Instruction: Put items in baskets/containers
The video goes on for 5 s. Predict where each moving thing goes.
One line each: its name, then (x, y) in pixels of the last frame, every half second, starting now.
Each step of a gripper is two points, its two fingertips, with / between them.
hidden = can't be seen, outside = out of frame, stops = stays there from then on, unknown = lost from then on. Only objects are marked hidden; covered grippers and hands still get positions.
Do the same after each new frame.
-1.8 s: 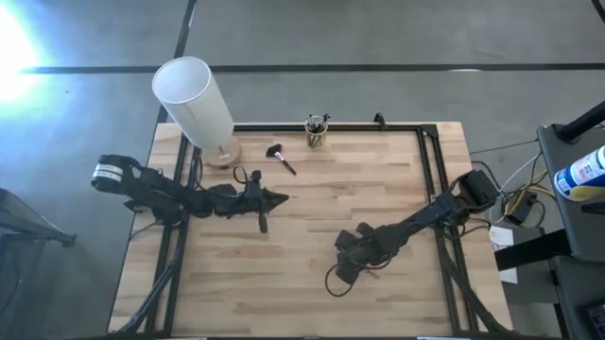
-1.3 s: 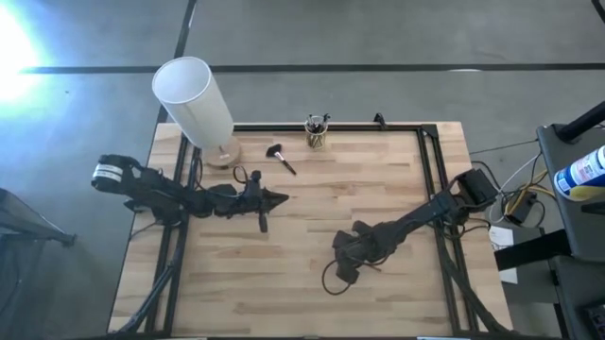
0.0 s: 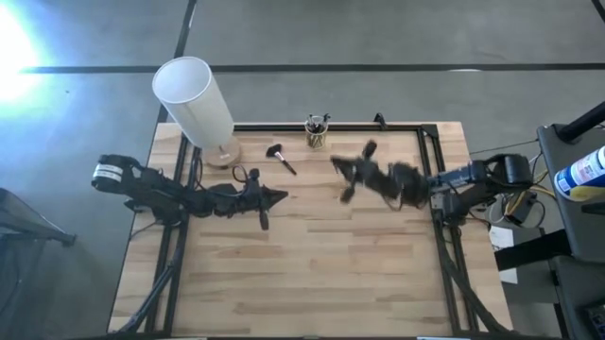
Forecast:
black fan makeup brush: (281, 159) (281, 159) (281, 159) (281, 159) (281, 159) (281, 159) (281, 159) (281, 159) (281, 168) (281, 173) (282, 174)
thin black makeup brush: (335, 163) (323, 110) (312, 112) (311, 116) (311, 122) (313, 128) stops
robot's left gripper: (288, 194)/(288, 194) (288, 193)/(288, 193) (288, 193)/(288, 193) (288, 193)/(288, 193) (288, 194)/(288, 194) (291, 189)/(291, 189) (293, 169)/(297, 173) (293, 166)/(298, 169) (295, 187)/(298, 192) (280, 187)/(284, 192) (275, 164)/(281, 167)
robot's right gripper: (331, 161)/(331, 161) (322, 101)/(323, 101) (309, 101)/(309, 101) (308, 108)/(308, 108) (308, 109)/(310, 106) (331, 128)/(331, 127) (354, 152)/(354, 152) (360, 152)/(360, 152) stops

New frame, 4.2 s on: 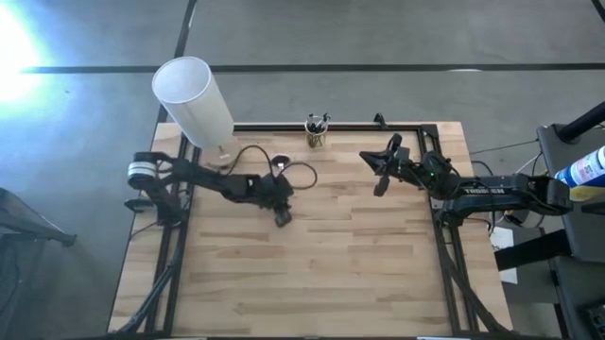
black fan makeup brush: (281, 173) (281, 174) (282, 175) (282, 174) (282, 173) (285, 181) (288, 200) (291, 199) (294, 193) (297, 189) (298, 189)
robot's left gripper: (290, 200)/(292, 205) (278, 175)/(283, 179) (276, 164)/(281, 166) (281, 166)/(286, 168) (279, 171)/(284, 174) (281, 189)/(282, 191) (290, 197)/(291, 199) (299, 203)/(300, 205) (297, 190)/(298, 193) stops
robot's right gripper: (360, 153)/(360, 153) (360, 153)/(360, 153) (360, 153)/(360, 153) (360, 153)/(360, 153) (360, 153)/(360, 153) (358, 156)/(358, 156) (353, 186)/(353, 186) (347, 201)/(348, 198) (337, 197)/(338, 187) (311, 196)/(312, 179) (298, 191)/(301, 175)

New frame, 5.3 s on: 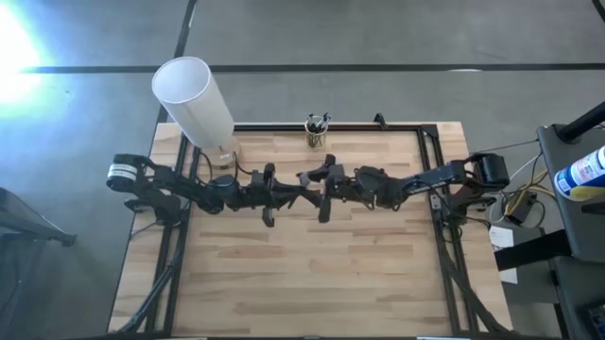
black fan makeup brush: (298, 189) (298, 190) (300, 184) (312, 135) (314, 128) (315, 124) (317, 128) stops
robot's left gripper: (300, 190)/(300, 192) (300, 190)/(300, 193) (294, 185)/(295, 191) (275, 189)/(275, 193) (271, 188)/(271, 188) (271, 189)/(271, 189) (271, 188)/(271, 188) (270, 183)/(270, 183) (268, 176)/(268, 176) (260, 176)/(260, 176) (256, 174)/(256, 174)
robot's right gripper: (295, 188)/(297, 175) (295, 182)/(295, 181) (298, 174)/(299, 174) (310, 129)/(311, 129) (316, 105)/(316, 105) (313, 114)/(313, 114) (312, 116)/(313, 115) (314, 114)/(319, 109) (316, 118)/(320, 114) (337, 142)/(337, 142) (367, 153)/(367, 153)

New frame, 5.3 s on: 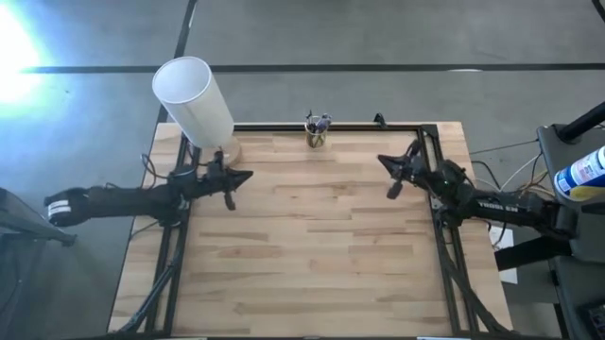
robot's left gripper: (253, 173)/(253, 173) (246, 168)/(246, 168) (237, 169)/(237, 169) stops
robot's right gripper: (377, 156)/(377, 156) (386, 152)/(386, 152) (387, 155)/(387, 155) (394, 156)/(394, 156) stops

